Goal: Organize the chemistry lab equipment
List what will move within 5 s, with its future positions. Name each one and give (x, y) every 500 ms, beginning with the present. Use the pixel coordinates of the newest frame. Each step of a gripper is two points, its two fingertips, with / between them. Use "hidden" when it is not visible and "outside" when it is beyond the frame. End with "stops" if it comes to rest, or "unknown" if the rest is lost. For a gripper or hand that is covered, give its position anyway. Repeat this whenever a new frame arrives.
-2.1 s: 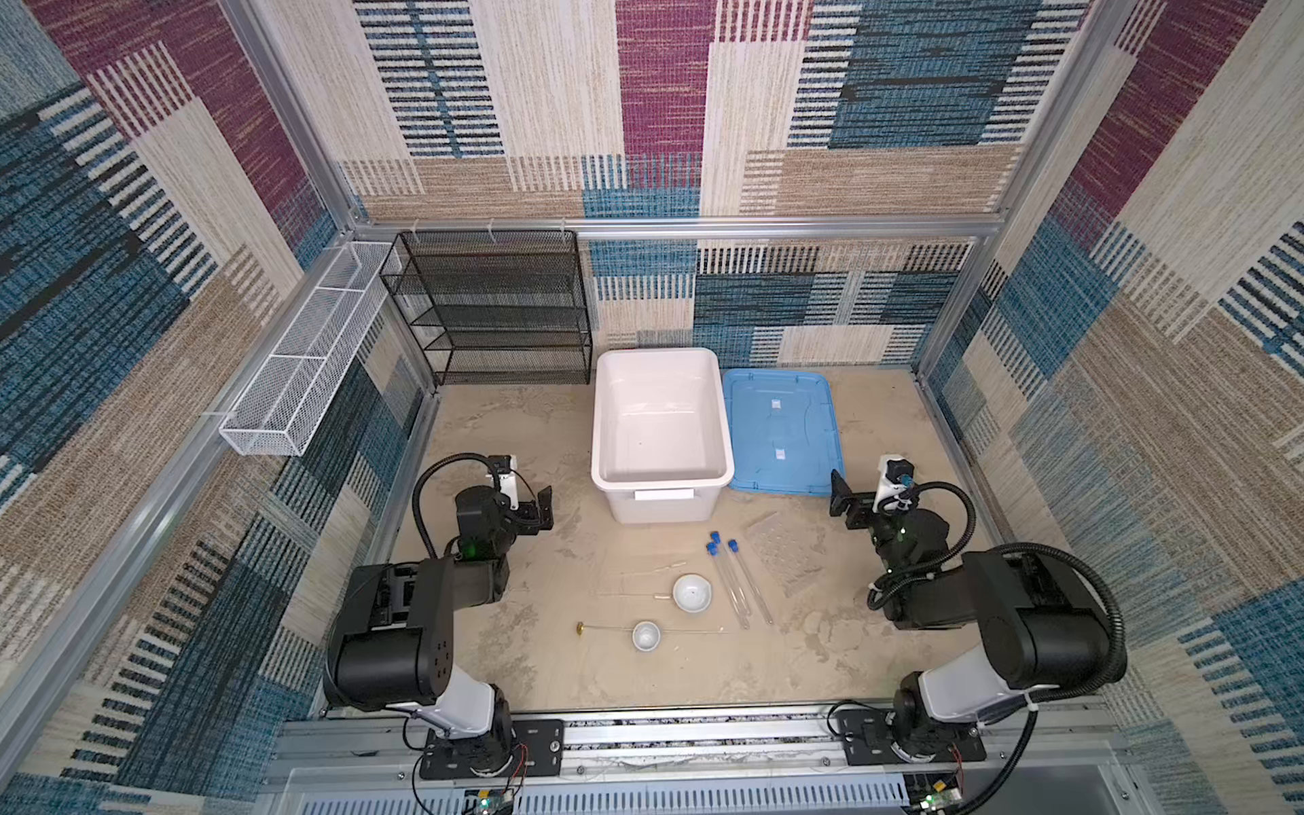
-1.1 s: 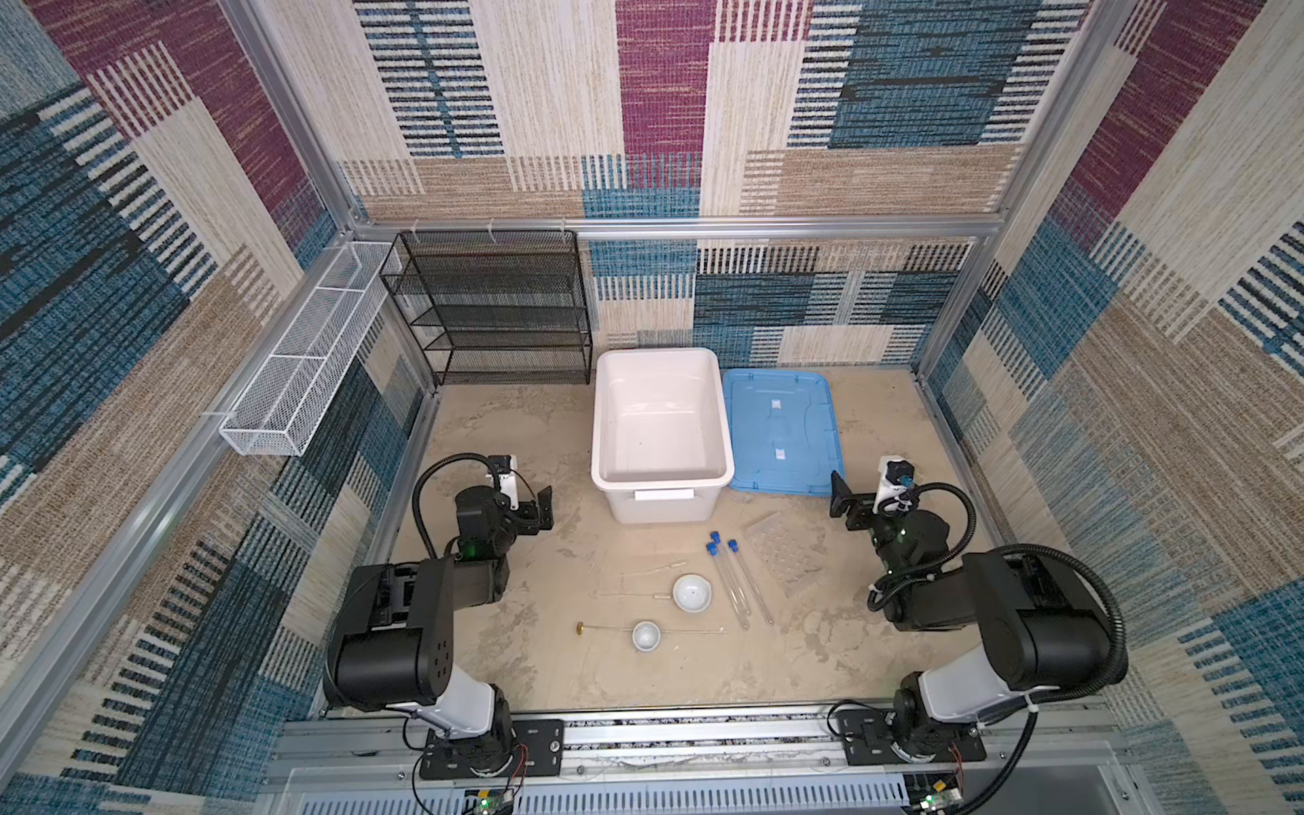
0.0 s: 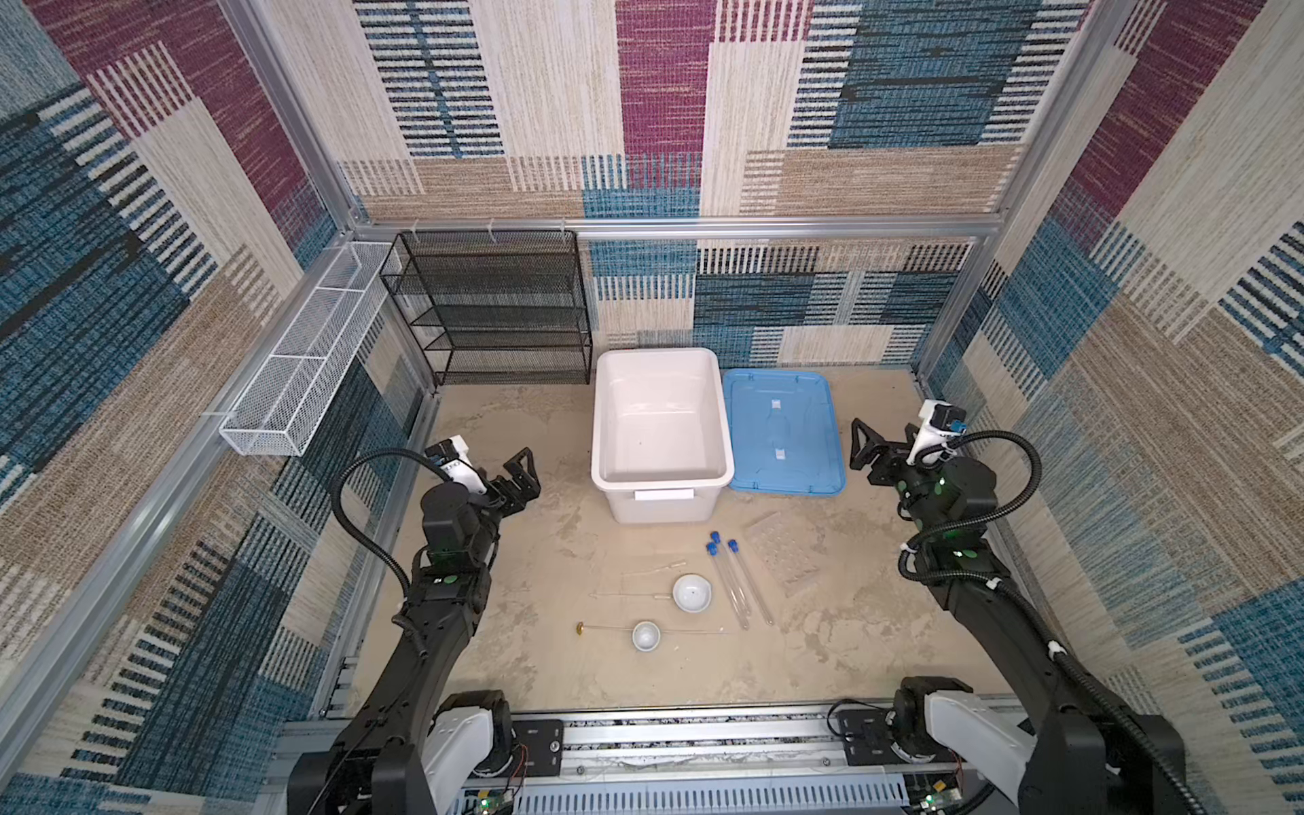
blue-capped test tube: (727, 585) (727, 585) (727, 585) (727, 585) (725, 590) (727, 593) (725, 592) (722, 586) (737, 559) (744, 548) (743, 548)
robot's left gripper: (485, 470)/(528, 451) (613, 515)/(656, 513) (697, 553)/(729, 560) (712, 564)/(733, 569) (716, 570)/(733, 575) (716, 576)/(730, 580) (721, 575)/(730, 577) (722, 574)/(730, 576) (740, 549)/(746, 552) (748, 539)/(754, 542) (748, 540)/(754, 543)
robot's right gripper: (855, 422)/(905, 427) (813, 478)/(847, 481) (794, 501)/(822, 502) (792, 510)/(822, 511) (792, 511)/(822, 513) (793, 509)/(822, 510) (795, 499)/(825, 501) (790, 496)/(819, 500) (779, 490)/(800, 492) (742, 516)/(757, 515) (743, 515)/(750, 515)

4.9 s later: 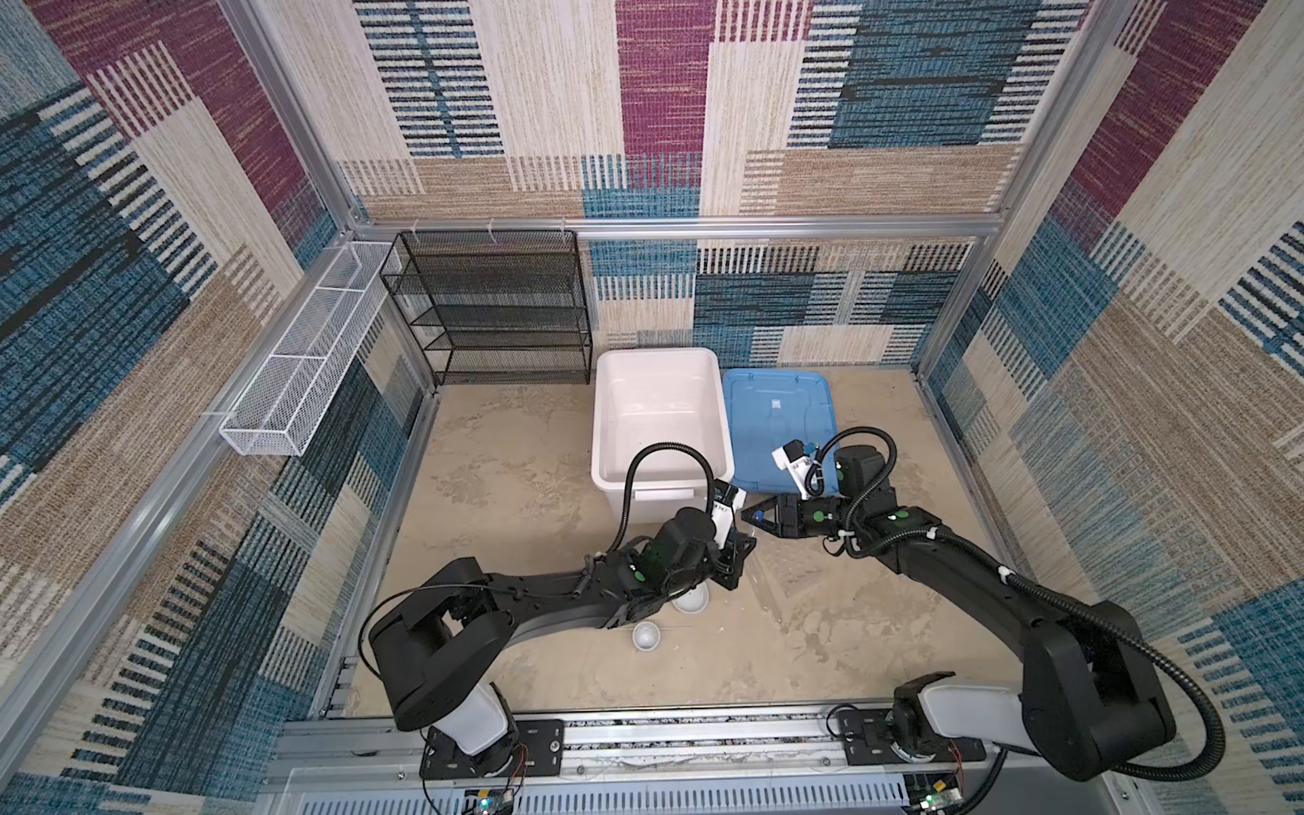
blue-capped test tube: (744, 548) (742, 548) (743, 548) (766, 530) (809, 501) (809, 502) (802, 503) (797, 508) (793, 513) stops
robot's left gripper: (748, 539)/(754, 542) (747, 541)/(754, 545) (747, 540)/(755, 544) (738, 514)/(784, 535) (734, 532)/(782, 543) (731, 545)/(778, 552) (732, 545)/(779, 552) (725, 544)/(773, 551) (721, 544)/(770, 551) (722, 545)/(769, 554) (740, 559)/(776, 572)
robot's right gripper: (742, 515)/(751, 515) (743, 516)/(751, 517) (746, 521)/(750, 521) (760, 500)/(766, 499) (817, 466)/(826, 465) (813, 471)/(822, 470) (805, 473)/(814, 472) (803, 477)/(811, 476) (795, 486)/(809, 483) (784, 473)/(834, 468) (796, 478)/(843, 480)

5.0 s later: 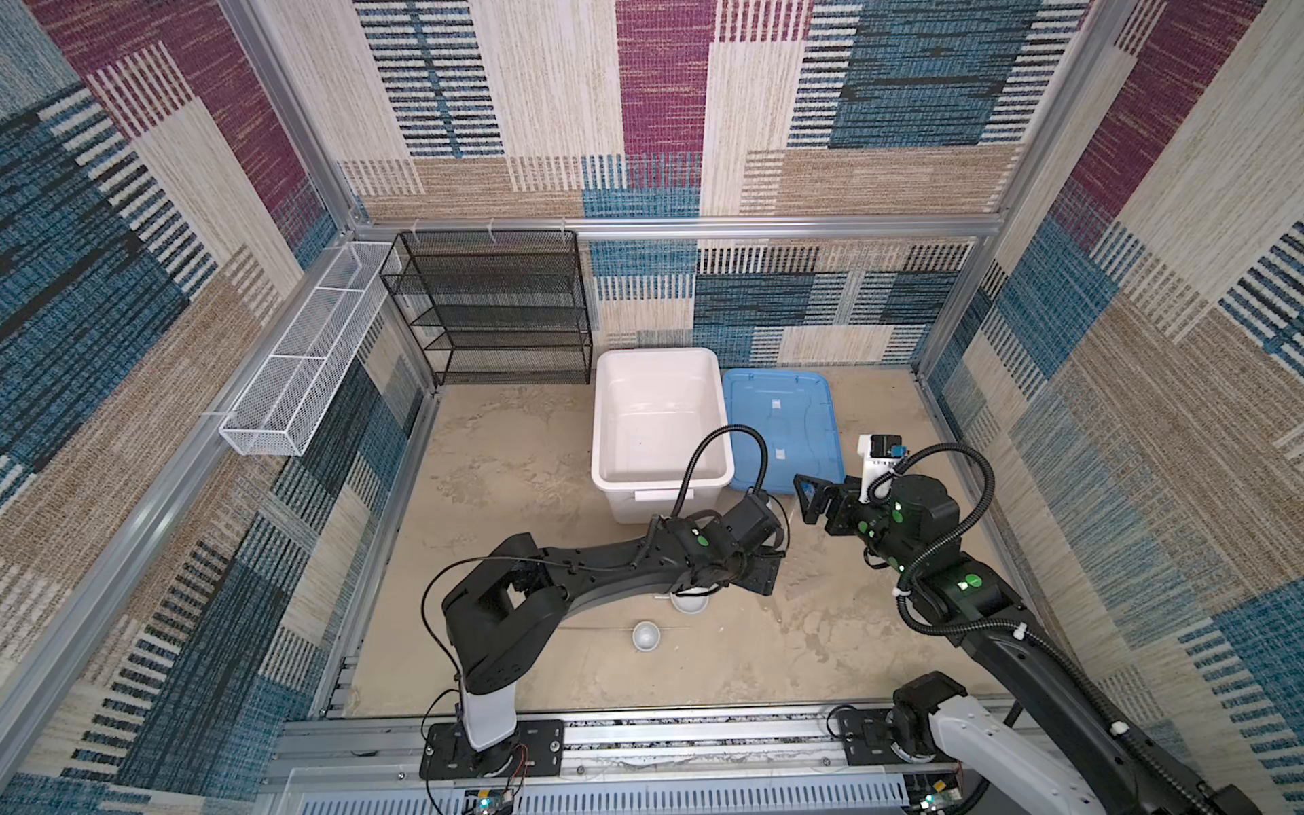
robot's left gripper: (740, 559)/(776, 572) (734, 571)/(765, 584) (728, 571)/(754, 582) (724, 584)/(744, 593) (724, 593)/(738, 600) (721, 589)/(730, 593) (725, 578)/(731, 580) (745, 558)/(751, 560) (744, 548)/(750, 552) (742, 548)/(748, 552) (736, 546)/(757, 559)
robot's right gripper: (796, 479)/(843, 480) (802, 503)/(848, 508) (802, 509)/(849, 514) (798, 510)/(845, 516) (794, 510)/(840, 515) (795, 510)/(840, 516) (794, 515)/(840, 520) (780, 493)/(816, 488) (764, 482)/(784, 478) (757, 490)/(763, 488) (758, 496)/(762, 495)

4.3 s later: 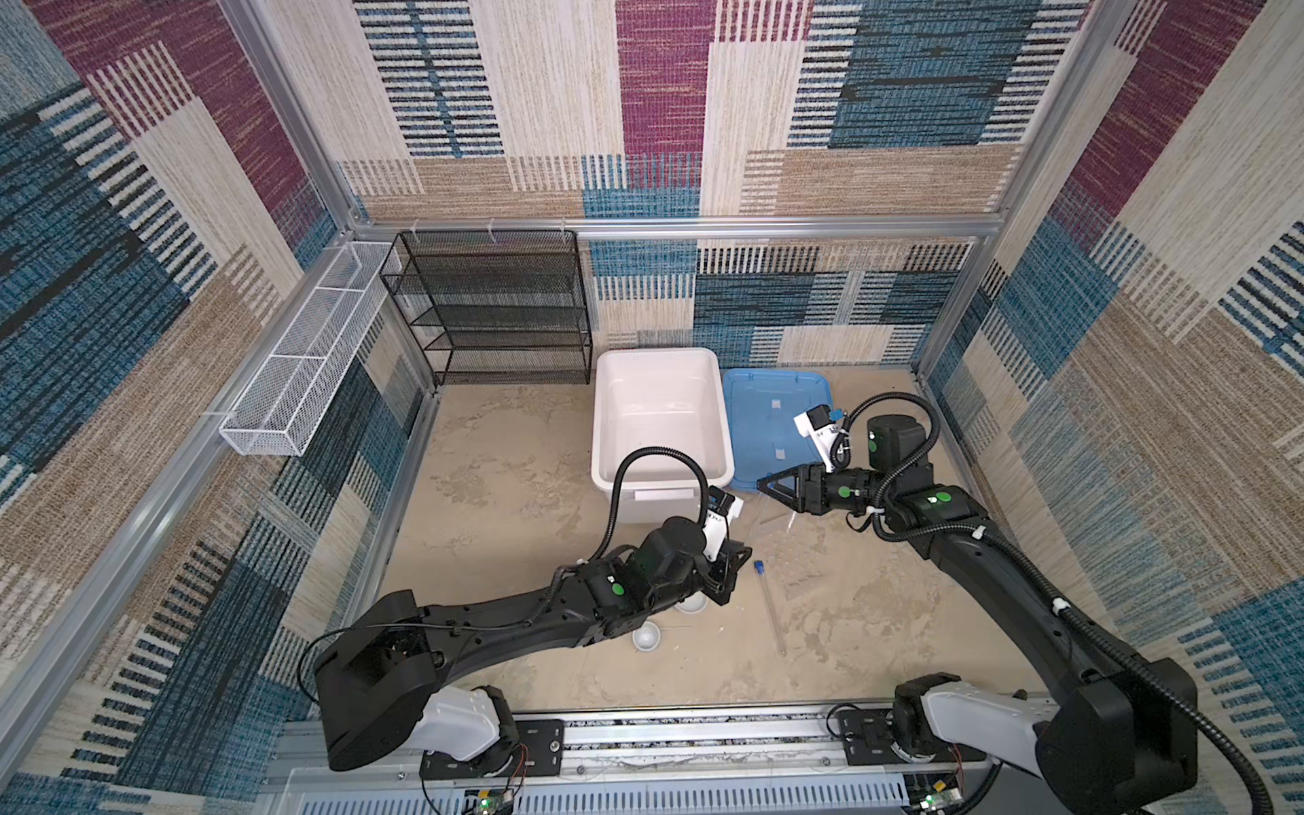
blue-capped test tube: (733, 536) (754, 530) (774, 524) (795, 518) (817, 524) (816, 524) (814, 525) (813, 526) (809, 529) stops
robot's left gripper: (744, 548)/(750, 552) (742, 550)/(748, 554) (734, 539)/(780, 567) (756, 540)/(801, 566) (760, 550)/(804, 575) (760, 554)/(806, 577) (757, 557)/(802, 578) (754, 557)/(800, 578) (748, 556)/(795, 575) stops
robot's right gripper: (758, 484)/(768, 481) (759, 495)/(762, 494) (767, 489)/(771, 488) (797, 492)/(805, 490) (819, 496)/(828, 496) (824, 500)/(833, 500) (820, 497)/(829, 497) (819, 501)/(829, 501) (815, 500)/(828, 500) (806, 502)/(833, 502) (809, 482)/(862, 487)

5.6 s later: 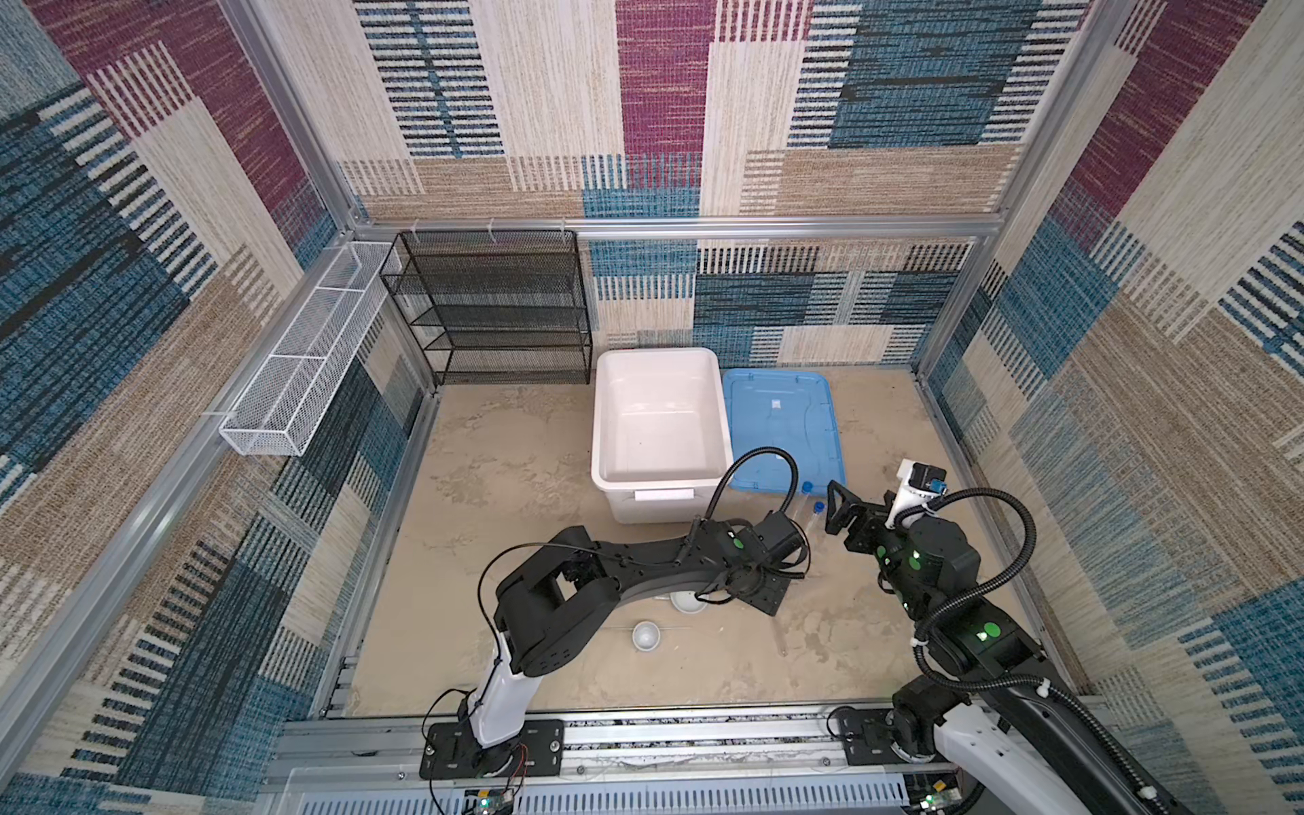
blue-capped test tube: (764, 605) (748, 604) (738, 602) (737, 599) (735, 599) (734, 600) (735, 590) (744, 550) (739, 533) stops
robot's left gripper: (742, 580)/(776, 598) (743, 584)/(759, 593) (740, 577)/(748, 581) (732, 588)/(746, 596) (731, 599)/(741, 605) (730, 603)/(737, 607) (735, 588)/(741, 592) (738, 555)/(745, 559) (737, 544)/(743, 548) stops
robot's right gripper: (831, 484)/(884, 494) (831, 488)/(884, 498) (810, 499)/(862, 502) (805, 501)/(855, 501) (804, 502)/(855, 502) (795, 508)/(844, 506) (791, 505)/(838, 501) (773, 473)/(810, 467) (747, 483)/(765, 482) (742, 497)/(752, 496) (748, 503)/(754, 503)

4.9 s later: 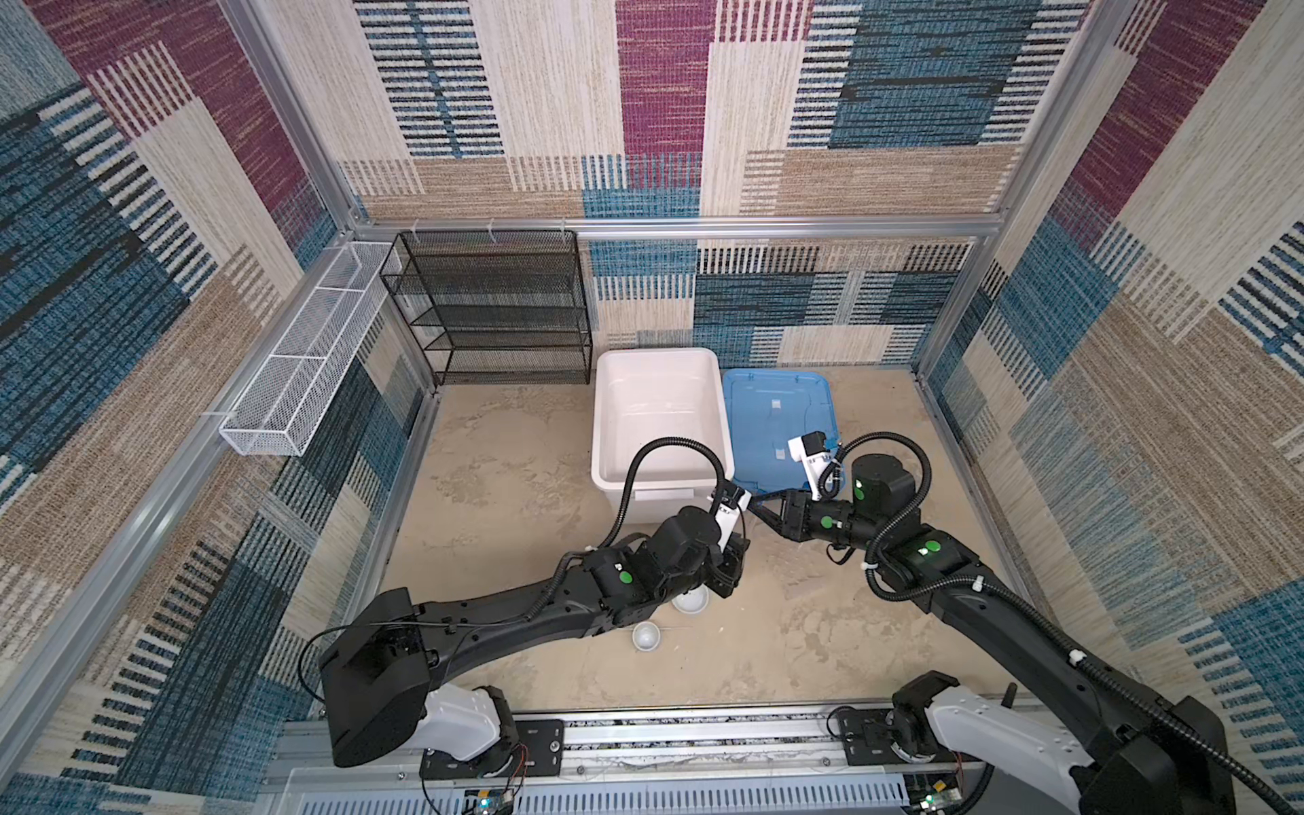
blue-capped test tube: (742, 534) (761, 526) (787, 522) (820, 526) (835, 538) (835, 540) (835, 542) stops
robot's left gripper: (740, 538)/(747, 543) (731, 529)/(766, 553) (743, 525)/(790, 557) (753, 533)/(799, 563) (758, 535)/(805, 564) (757, 539)/(804, 567) (756, 541)/(802, 569) (756, 541)/(802, 569) (756, 542)/(802, 570) stops
robot's right gripper: (745, 503)/(752, 502) (752, 503)/(757, 502) (791, 489)/(799, 487) (817, 494)/(826, 493) (838, 508)/(848, 509) (845, 513)/(855, 515) (841, 512)/(851, 513) (841, 511)/(850, 512) (838, 511)/(848, 513) (834, 512)/(844, 514) (822, 517)/(831, 518)

